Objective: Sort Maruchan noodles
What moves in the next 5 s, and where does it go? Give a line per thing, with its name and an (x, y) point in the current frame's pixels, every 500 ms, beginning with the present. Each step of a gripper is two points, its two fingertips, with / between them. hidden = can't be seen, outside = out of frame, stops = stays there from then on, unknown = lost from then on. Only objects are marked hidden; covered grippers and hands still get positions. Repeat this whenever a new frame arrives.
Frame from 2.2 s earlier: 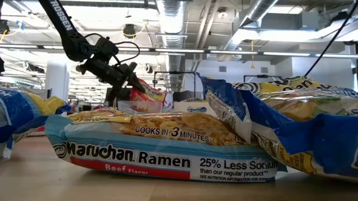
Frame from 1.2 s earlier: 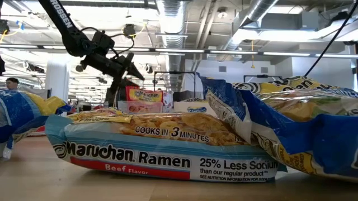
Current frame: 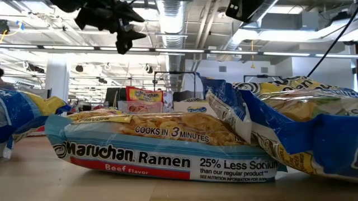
blue and yellow ramen packet: (302, 126) (302, 126) (302, 126) (302, 126) (302, 126) (303, 127) (306, 127) (307, 124) (277, 105) (222, 76) (200, 69)
robot's left gripper: (145, 33)/(144, 19) (136, 40)/(136, 25) (130, 28)/(127, 8) (122, 23)/outside (121, 24)/(118, 1) (122, 24)/(119, 2) (122, 24)/(119, 2) (122, 24)/(119, 2) (123, 26)/(121, 5) (126, 29)/(125, 8) (141, 30)/(142, 13)
robot's right gripper: outside/(244, 17) outside/(237, 2) outside outside/(234, 27) (275, 26)/(246, 67) (293, 71)/(262, 101) (311, 107)/(279, 127) (295, 119)/(293, 120) (256, 86)/(256, 87) (213, 62)/(212, 62) (196, 61)/(196, 61)

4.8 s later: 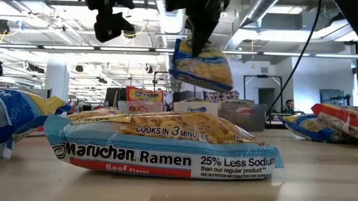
blue and yellow ramen packet: (202, 66) (197, 74) (192, 76) (194, 85) (195, 92) (196, 96) (199, 98) (198, 103) (197, 106) (196, 113) (196, 113)
robot's left gripper: (134, 28)/(134, 9) (144, 41)/(146, 29) (142, 48)/(146, 38) (140, 50)/(144, 41) (138, 53)/(142, 43) stops
robot's right gripper: (198, 57)/(198, 57) (194, 69)/(194, 69) (189, 71)/(189, 71) (189, 80)/(189, 79) (192, 89)/(192, 89) (192, 93)/(192, 93) (193, 94)/(193, 94) (193, 99)/(193, 98) (191, 98)/(191, 97) (189, 97)/(190, 95) (183, 85)/(185, 82)

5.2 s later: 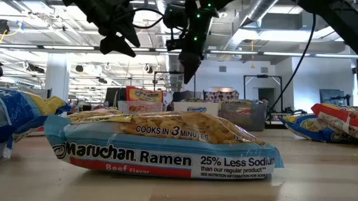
robot's left gripper: (135, 55)/(139, 46) (130, 59)/(132, 51) (126, 61)/(127, 54) (121, 54)/(119, 43) (93, 44)/(84, 27) (72, 17)/outside (77, 5)/outside (98, 8)/outside outside outside (96, 0)/outside
robot's right gripper: (186, 84)/(187, 82) (204, 85)/(205, 83) (239, 96)/(236, 93) (279, 90)/(273, 85) (343, 77)/(332, 71) outside/(352, 31) (331, 0)/(323, 7) (335, 2)/(325, 9) (339, 2)/(328, 10) (315, 18)/(307, 23) (352, 56)/(344, 62)

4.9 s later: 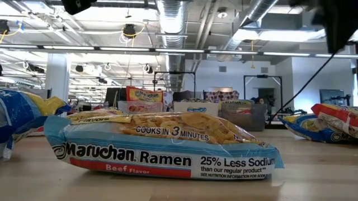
red and yellow ramen packet: (345, 121) (345, 121) (345, 121) (347, 122) (346, 123) (343, 122) (326, 108) (286, 73) (258, 67) (224, 65) (196, 55)
robot's left gripper: outside (93, 3)/outside (92, 5)/outside (92, 5)/outside (92, 6)/outside (94, 9)/outside (98, 9)/outside (99, 11)/outside (107, 20)/(107, 7) (123, 23)/(125, 12) (143, 28)/(147, 17)
robot's right gripper: (340, 49)/(333, 53) outside outside outside outside outside (347, 87)/(347, 87) (285, 58)/(285, 58) (258, 55)/(258, 55) (228, 58)/(228, 58) (201, 44)/(201, 44)

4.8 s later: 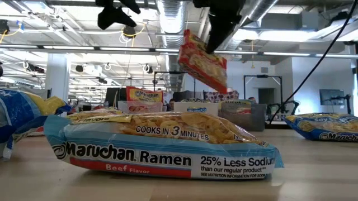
red and yellow ramen packet: (202, 61) (187, 45) (186, 45) (186, 45) (187, 46) (182, 44) (177, 42) (176, 44) (161, 51) (140, 50) (139, 56)
robot's left gripper: (137, 25)/(140, 14) (154, 27)/(157, 16) (166, 30)/(170, 18) (170, 33)/(174, 21) (171, 35)/(175, 22) (172, 34)/(175, 21) (171, 34)/(174, 22) (172, 30)/(172, 27) (160, 40)/(161, 37) (139, 34)/(139, 32) (137, 44)/(137, 43)
robot's right gripper: (208, 53)/(208, 53) (194, 37)/(194, 37) (193, 38)/(193, 38) (193, 38)/(193, 38) (192, 38)/(193, 38) (188, 35)/(188, 35) (183, 31)/(183, 31) (183, 30)/(183, 31) (182, 24)/(186, 27) (188, 1)/(191, 6) (198, 12)/(200, 16)

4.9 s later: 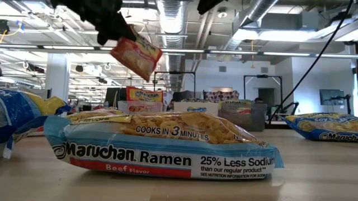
red and yellow ramen packet: (137, 54) (145, 67) (147, 86) (147, 103) (147, 106) stops
robot's left gripper: (135, 41)/(135, 39) (139, 55)/(139, 54) (142, 75)/(143, 74) (143, 92)/(144, 91) (142, 95)/(143, 94) (139, 97)/(143, 95) (138, 98)/(143, 96) (135, 84)/(140, 81) (133, 52)/(136, 46) (137, 34)/(136, 24) (136, 24)/(133, 11)
robot's right gripper: (198, 11)/(200, 14) (198, 14)/(200, 17) (197, 13)/(200, 17) (198, 14)/(200, 17) (198, 16)/(200, 19) (198, 16)/(201, 19) (198, 16)/(201, 19) (198, 17)/(201, 20) (205, 18)/(206, 21) (227, 15)/(228, 22) outside

